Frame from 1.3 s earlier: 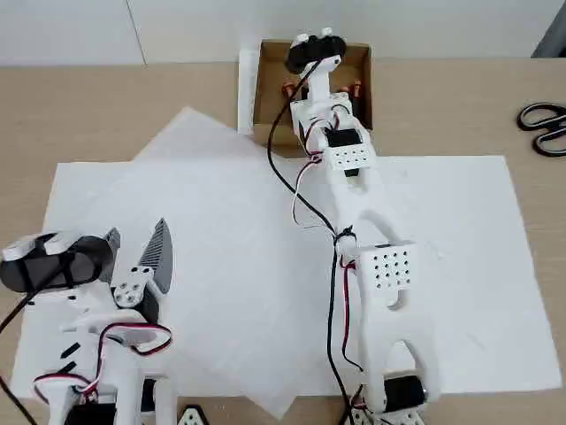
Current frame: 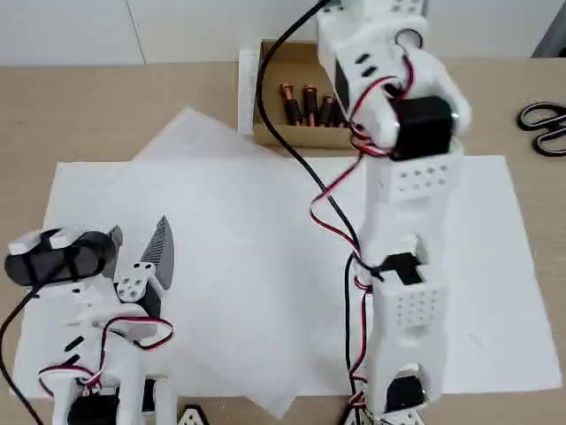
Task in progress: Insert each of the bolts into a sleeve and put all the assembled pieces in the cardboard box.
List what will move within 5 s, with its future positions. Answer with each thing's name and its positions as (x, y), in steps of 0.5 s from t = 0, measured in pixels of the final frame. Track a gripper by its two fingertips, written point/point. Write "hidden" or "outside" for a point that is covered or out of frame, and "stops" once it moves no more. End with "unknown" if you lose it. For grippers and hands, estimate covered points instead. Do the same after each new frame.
left gripper: (118, 226)/(164, 215) (118, 226)/(164, 216) (121, 228)/(167, 217) (126, 227)/(170, 216) (130, 226)/(174, 214) (135, 231)/(179, 219) (142, 245)/(183, 236) (146, 256)/(186, 247) (148, 266)/(188, 258) stops
right gripper: outside (477, 44)/(564, 49) (528, 214)/(564, 222) (489, 247)/(530, 253) (426, 236)/(486, 236) (384, 237)/(455, 234) (376, 255)/(441, 252) (382, 254)/(451, 254) (393, 248)/(465, 251) (390, 260)/(455, 262) (390, 260)/(455, 263)

